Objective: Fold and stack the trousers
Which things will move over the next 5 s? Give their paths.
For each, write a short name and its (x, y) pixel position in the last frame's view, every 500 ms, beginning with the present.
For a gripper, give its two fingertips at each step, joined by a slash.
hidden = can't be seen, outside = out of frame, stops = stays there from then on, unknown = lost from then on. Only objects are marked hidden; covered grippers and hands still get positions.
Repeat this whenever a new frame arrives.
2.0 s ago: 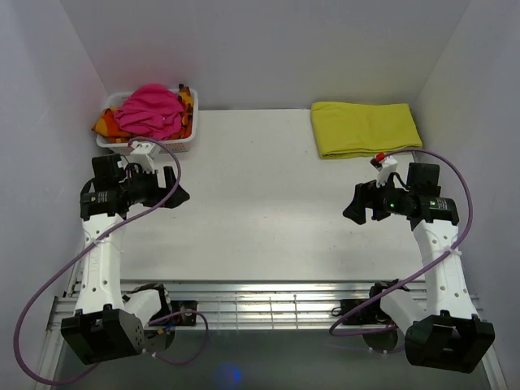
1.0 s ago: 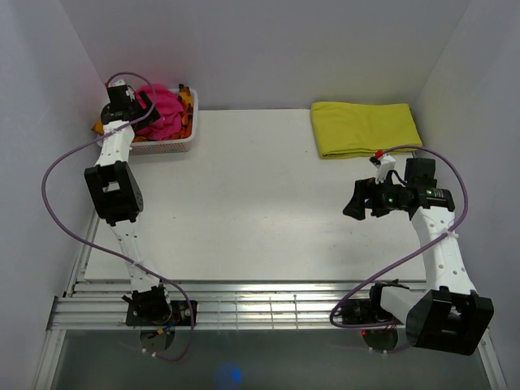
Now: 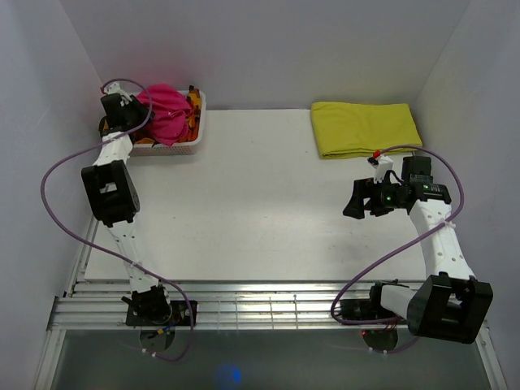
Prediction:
pink trousers: (161, 113) (154, 119) (149, 122) (149, 122) (150, 122) (153, 118) (146, 96) (137, 75) (211, 116) (247, 169) (269, 188)
robot's left gripper: (151, 115)/(154, 112) (146, 57)/(146, 57) (127, 18)/(148, 18) (114, 104)/(136, 98) (123, 116)/(141, 112) (136, 101)/(136, 101) (121, 42)/(121, 42) outside outside (232, 82)/(232, 82) (297, 134)/(297, 134)
robot's right gripper: (344, 212)/(363, 207) (344, 211)/(363, 206) (345, 206)/(365, 200) (345, 206)/(365, 200) (344, 208)/(363, 203) (344, 208)/(364, 203) (345, 207)/(365, 202) (346, 201)/(366, 194) (335, 193)/(351, 182) (300, 189)/(309, 170) (311, 210)/(323, 191)

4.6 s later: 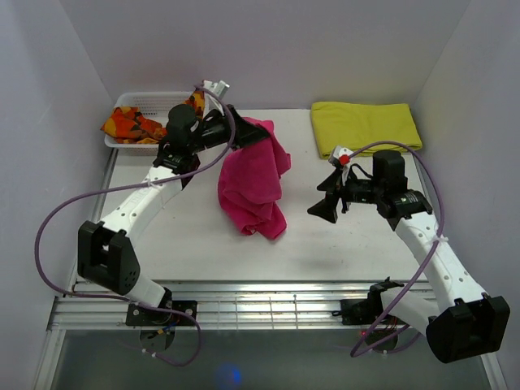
pink trousers: (253, 180) (273, 190) (293, 199) (302, 208) (304, 215) (304, 215) (307, 215) (310, 214) (313, 213) (321, 203) (309, 188)
robot's left gripper: (269, 132)/(269, 132) (314, 162)/(321, 165) (255, 151)/(265, 170) (252, 222)/(250, 241) (208, 177)/(219, 186) (186, 183)/(197, 184) (187, 192)/(198, 192) (192, 201)/(202, 202) (246, 206)/(258, 220) (300, 218)/(311, 237) (300, 224)/(300, 224)
robot's right gripper: (307, 208)/(316, 188) (315, 203)/(329, 185) (340, 217)/(358, 204) (361, 231)/(376, 214) (326, 210)/(338, 191) (261, 242)/(268, 223) (256, 237)/(263, 223) (261, 208)/(261, 207) (317, 155)/(317, 153) (356, 138)/(357, 137) (368, 133)/(369, 131)

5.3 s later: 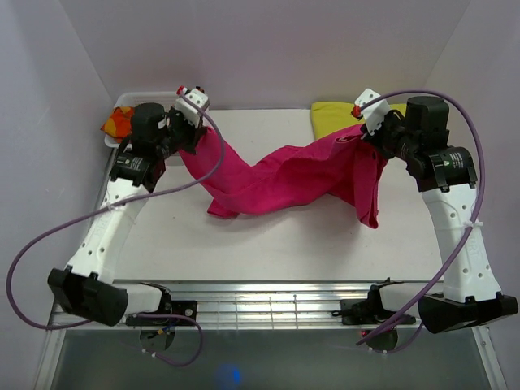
pink trousers: (295, 176) (308, 174) (307, 173) (305, 173) (307, 174) (303, 196) (301, 220) (296, 223) (299, 220) stops
robot's left gripper: (207, 129)/(207, 129) (205, 133)/(220, 141) (203, 196)/(217, 206) (207, 213)/(222, 214) (207, 206)/(207, 206) (135, 198)/(135, 198) (93, 194)/(93, 194) (127, 230)/(127, 230) (132, 235)/(132, 235) (144, 260)/(144, 260) (130, 256)/(130, 256)
robot's right gripper: (373, 135)/(375, 134) (383, 133)/(385, 132) (377, 135)/(378, 133) (377, 135)/(379, 134) (379, 135)/(381, 134) (405, 150)/(406, 149) (408, 197)/(410, 196) (402, 215)/(403, 214) (399, 201)/(413, 193) (404, 215)/(422, 206) (396, 253)/(411, 246)

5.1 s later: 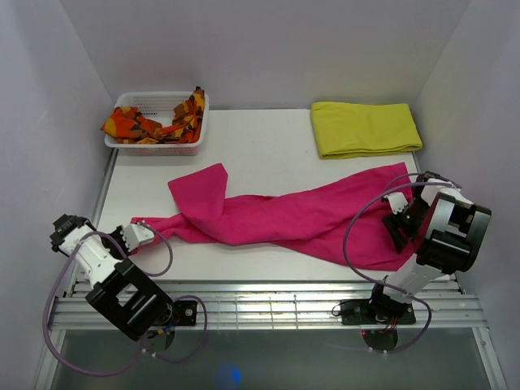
pink trousers: (302, 218) (298, 228) (296, 228) (296, 228) (295, 228) (287, 228) (279, 229) stops
robot's left gripper: (127, 255)/(127, 255) (115, 252)/(118, 258) (124, 176)/(134, 199) (186, 182)/(193, 201) (198, 196)/(198, 198) (133, 153)/(133, 153) (133, 191)/(133, 191) (124, 181)/(132, 183) (122, 212)/(124, 221) (130, 214)/(130, 218) (130, 203)/(130, 203)
robot's right gripper: (399, 252)/(414, 245) (409, 248)/(427, 241) (408, 239)/(426, 231) (409, 235)/(426, 227) (407, 229)/(424, 222) (407, 237)/(424, 230) (410, 239)/(427, 232) (406, 204)/(423, 193) (370, 200)/(381, 186) (351, 186)/(360, 169) (341, 192)/(345, 179)

